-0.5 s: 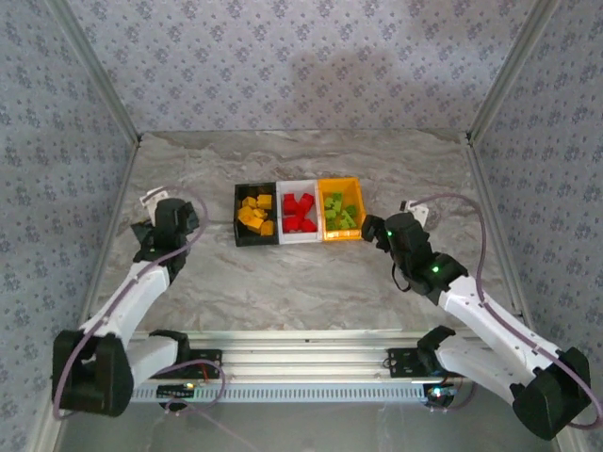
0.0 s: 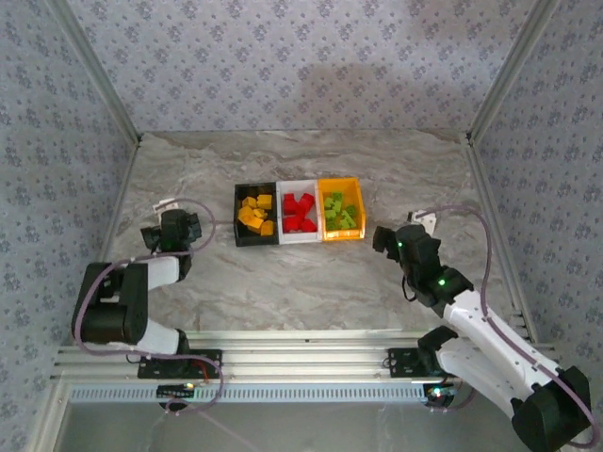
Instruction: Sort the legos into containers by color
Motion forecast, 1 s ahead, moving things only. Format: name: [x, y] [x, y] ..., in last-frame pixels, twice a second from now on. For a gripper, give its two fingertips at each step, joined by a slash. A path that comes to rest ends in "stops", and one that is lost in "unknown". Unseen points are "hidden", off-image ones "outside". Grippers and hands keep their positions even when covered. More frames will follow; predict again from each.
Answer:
robot's left gripper: [153, 227]/[185, 218] [162, 222]/[194, 215] [163, 221]/[196, 215]
robot's right gripper: [384, 229]/[419, 237] [414, 217]/[450, 225] [404, 224]/[437, 227]

